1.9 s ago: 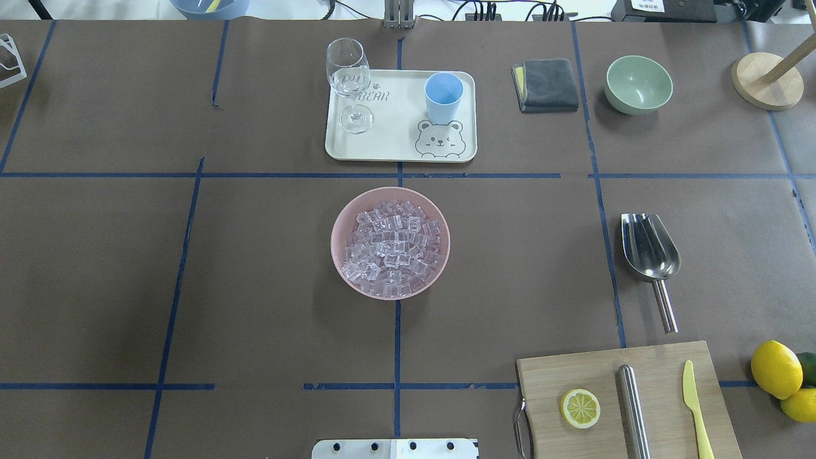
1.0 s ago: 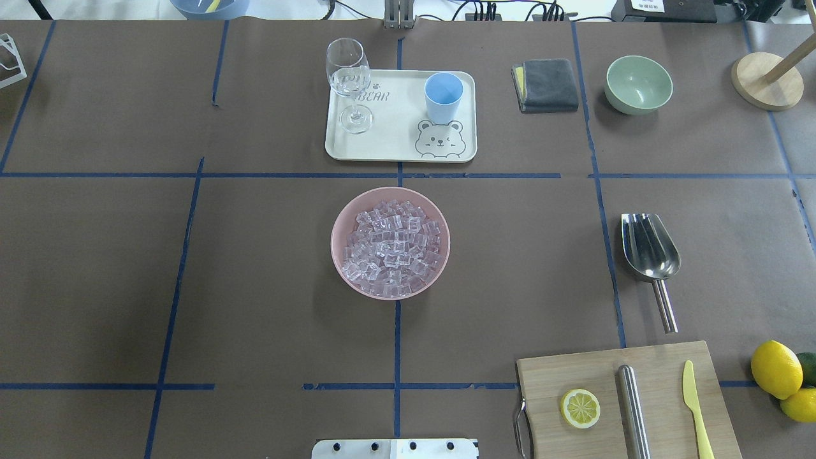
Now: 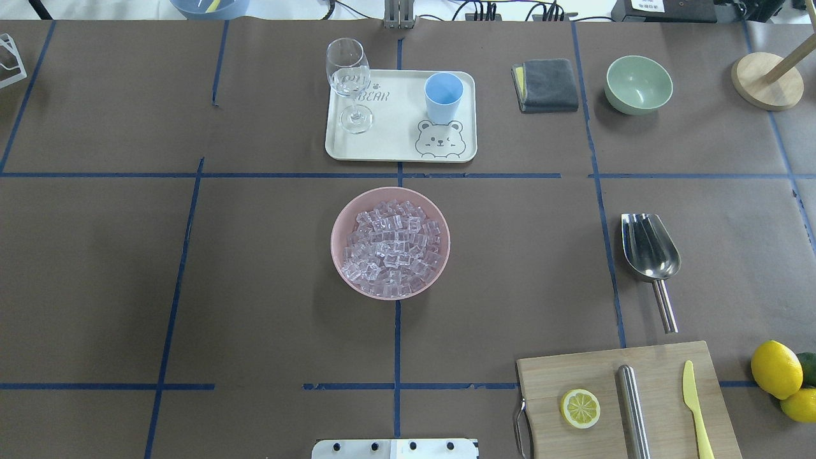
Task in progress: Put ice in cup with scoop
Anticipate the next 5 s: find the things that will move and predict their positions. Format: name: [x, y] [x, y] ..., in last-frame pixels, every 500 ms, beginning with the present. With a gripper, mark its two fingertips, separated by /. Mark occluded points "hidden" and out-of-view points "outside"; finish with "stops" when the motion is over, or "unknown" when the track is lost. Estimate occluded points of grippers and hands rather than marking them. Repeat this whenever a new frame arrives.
robot's left gripper: outside outside [104, 124]/[117, 166] [238, 187]/[244, 229] [303, 223]/[304, 267] [326, 231]/[325, 275] stops
robot's right gripper: outside outside outside [806, 170]/outside [805, 169]/outside [802, 166]/outside [738, 180]/[788, 177] [677, 242]/[730, 240] [659, 298]/[709, 297] [649, 316]/[692, 315] [636, 311]/[663, 310]

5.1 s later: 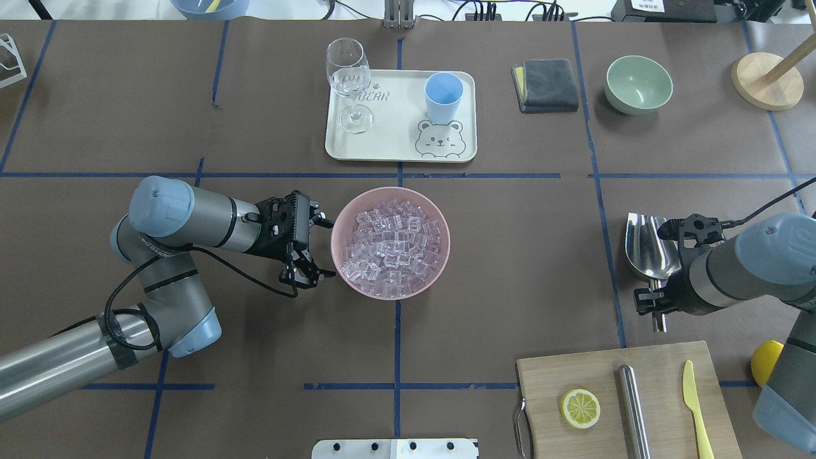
metal scoop: [653, 260] [654, 260] [653, 260] [649, 253] [645, 246] [630, 235] [615, 209] [588, 197] [541, 217] [493, 236] [448, 255]
robot's right gripper: [637, 310]/[661, 309] [644, 311]/[661, 310] [649, 312]/[666, 311] [653, 313]/[667, 313] [653, 306]/[664, 305] [654, 291]/[663, 286] [656, 258]/[664, 251] [639, 252]/[645, 243] [621, 273]/[627, 262] [583, 283]/[588, 270] [519, 275]/[525, 262]

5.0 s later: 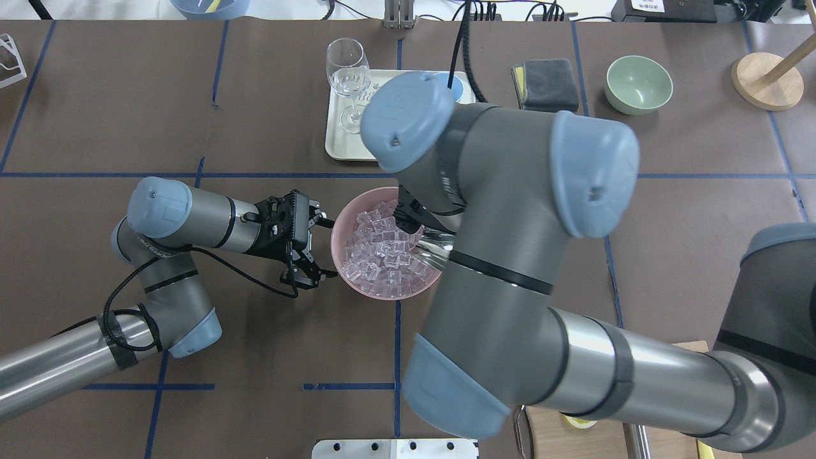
metal scoop: [449, 255] [436, 253] [423, 252] [410, 250] [404, 249] [400, 250] [397, 248] [398, 246] [399, 245] stops
robot's right gripper: [522, 276]/[528, 262] [498, 282]/[504, 269] [491, 282]/[497, 269] [483, 279]/[488, 267] [470, 277]/[475, 265] [465, 279]/[470, 267] [460, 277]/[465, 265] [466, 277]/[470, 266] [477, 279]/[481, 268] stops

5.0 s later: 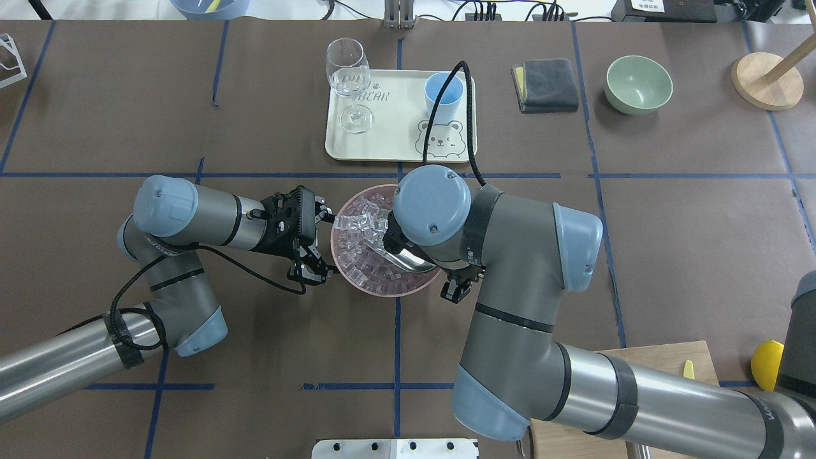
metal scoop: [403, 242] [406, 239] [413, 230] [447, 188] [482, 123] [502, 93] [511, 91] hidden hidden hidden hidden
robot's right gripper: [472, 278]/[477, 267] [470, 275]/[475, 264] [482, 258]/[487, 248] [516, 217]/[522, 207] [529, 151]/[536, 142] [555, 129]/[561, 120] [556, 128]/[562, 120] [558, 119]/[565, 110] [566, 117]/[572, 108] stops

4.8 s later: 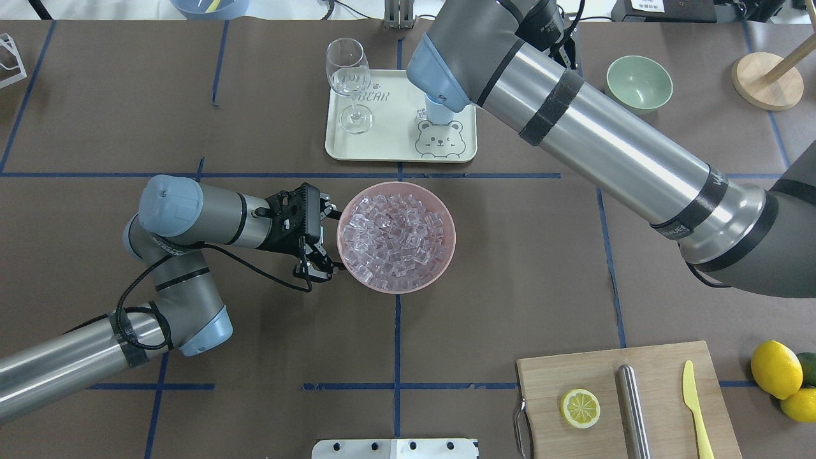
metal scoop: hidden hidden hidden [551, 98] [622, 128] [662, 176] [664, 205] [662, 232] [654, 249] [650, 256] [648, 258]
robot's right gripper: [565, 116]/[571, 106] [566, 113]/[573, 104] [580, 115]/[587, 106] [608, 133]/[618, 125] [651, 188]/[665, 184] [679, 241]/[693, 239] [675, 273]/[688, 272] [666, 294]/[679, 294] [653, 307]/[665, 307] [650, 313]/[662, 313] [645, 314]/[662, 314]

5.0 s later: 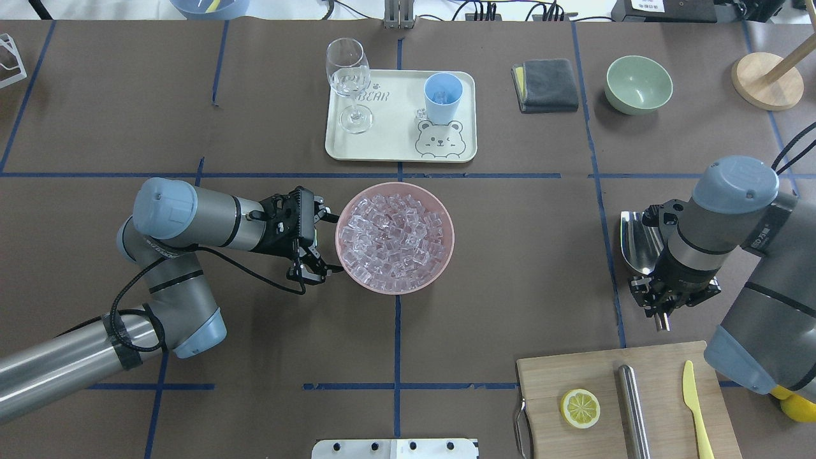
robot's left gripper: [337, 225]/[337, 270] [337, 226]/[338, 271] [337, 225]/[338, 270] [332, 222]/[332, 268] [320, 213]/[320, 258] [273, 164]/[277, 208] [154, 84]/[173, 126] outside/[5, 89] outside outside outside
robot's right gripper: [646, 314]/[661, 314] [622, 301]/[669, 301] [640, 229]/[692, 227] [756, 181]/[807, 167] outside outside outside outside stops

